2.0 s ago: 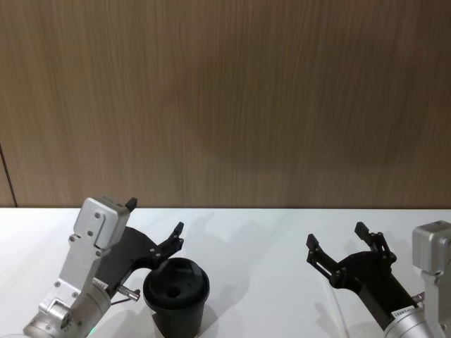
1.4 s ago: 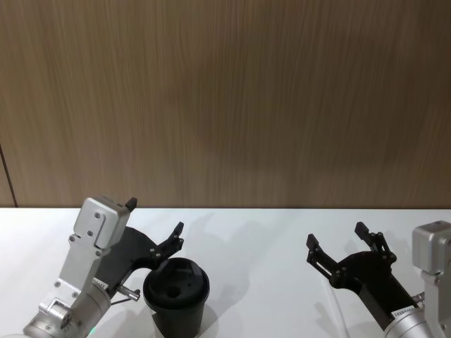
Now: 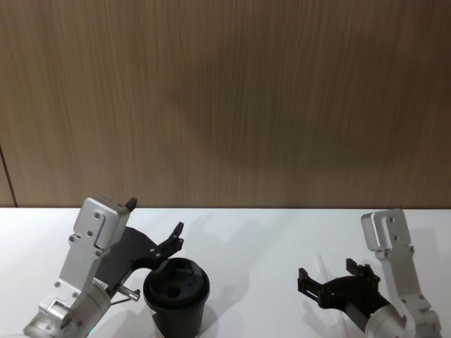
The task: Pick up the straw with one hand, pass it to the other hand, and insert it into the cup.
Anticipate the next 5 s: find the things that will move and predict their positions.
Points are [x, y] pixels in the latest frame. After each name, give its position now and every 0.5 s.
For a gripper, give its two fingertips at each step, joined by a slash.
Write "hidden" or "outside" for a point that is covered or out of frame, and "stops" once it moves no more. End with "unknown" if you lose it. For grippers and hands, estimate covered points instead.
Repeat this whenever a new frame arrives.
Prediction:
white straw: [335, 298] [335, 298] [335, 298] [335, 298] [335, 298] [334, 298] [333, 299] [327, 300] [328, 295] [336, 261] [326, 211]
robot's right gripper: [303, 271]/[348, 261] [319, 282]/[366, 273] [327, 295]/[372, 285] [331, 308]/[375, 297] [334, 324]/[378, 312] [339, 331]/[374, 320] [346, 334]/[362, 329] [350, 336]/[354, 335] [351, 326]/[352, 326] [357, 294]/[358, 294] [346, 252]/[348, 252]

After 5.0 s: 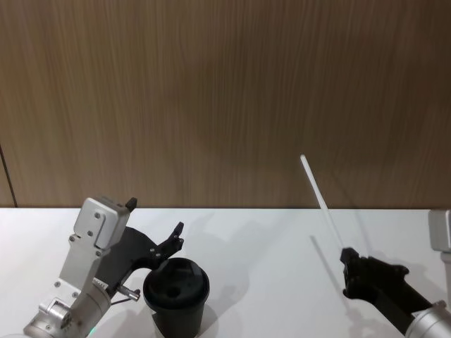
white straw: [326, 211] [286, 175] [227, 149] [203, 140] [180, 131] [173, 126] stops
robot's left gripper: [135, 200]/[179, 224] [135, 200]/[179, 224] [135, 200]/[179, 224] [135, 200]/[179, 224] [134, 200]/[179, 224] [128, 190]/[174, 213] [114, 175]/[158, 195] [112, 163]/[150, 181] [114, 152]/[143, 168] [121, 134]/[145, 151] [138, 122]/[161, 137]
robot's right gripper: [346, 252]/[348, 252] [308, 220]/[310, 220] [252, 203]/[254, 202] [214, 199]/[215, 198] [203, 191]/[205, 190] [201, 188]/[202, 188] stops

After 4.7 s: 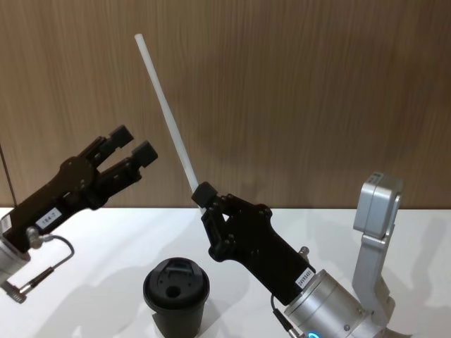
white straw: [172, 125] [172, 125] [172, 125] [172, 125] [172, 125] [172, 125] [170, 125] [167, 126] [164, 126] [169, 140] [175, 161]
robot's left gripper: [128, 127]/[152, 144] [144, 119]/[166, 133] [156, 113]/[178, 123] [162, 106]/[183, 114] [163, 100]/[184, 108] [170, 97]/[184, 101] [174, 99]/[177, 100] [172, 102]/[173, 102] [169, 103]/[170, 103] [176, 119]/[177, 119] [182, 136]/[183, 136]
robot's right gripper: [200, 187]/[201, 186] [200, 187]/[201, 187] [200, 187]/[201, 187] [200, 187]/[201, 187] [200, 187]/[201, 187] [200, 187]/[201, 187] [200, 187]/[201, 187] [197, 187]/[202, 184] [184, 190]/[209, 177] [176, 198]/[219, 175] [188, 216]/[230, 189]

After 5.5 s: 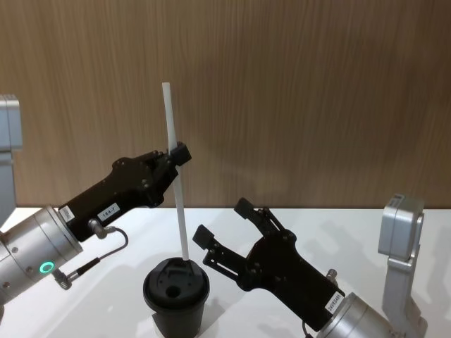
white straw: [176, 171] [173, 187] [171, 203] [171, 207] [172, 211] [173, 218] [175, 228] [173, 249] [170, 281] stops
robot's left gripper: [184, 147]/[185, 147] [181, 164]/[182, 165] [179, 178]/[180, 178] [181, 185]/[182, 186] [180, 187]/[182, 187] [182, 192]/[183, 193] [184, 204]/[186, 205] [183, 210]/[189, 214] [175, 203]/[197, 219] [155, 198]/[188, 222] [148, 201]/[181, 225]
robot's right gripper: [199, 230]/[240, 202] [203, 233]/[243, 206] [204, 234]/[244, 206] [204, 235]/[245, 207] [204, 235]/[245, 207] [204, 235]/[245, 207] [204, 235]/[245, 207] [204, 235]/[245, 207] [204, 235]/[245, 207] [203, 236]/[244, 206] [205, 246]/[245, 214]

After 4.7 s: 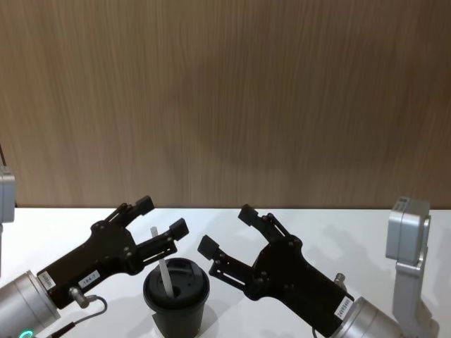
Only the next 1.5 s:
robot's left gripper: [151, 199]/[184, 222] [147, 205]/[181, 229] [146, 215]/[180, 240] [148, 222]/[183, 248]
robot's right gripper: [204, 240]/[244, 209] [209, 252]/[248, 220] [225, 269]/[263, 238] [230, 274]/[267, 242]

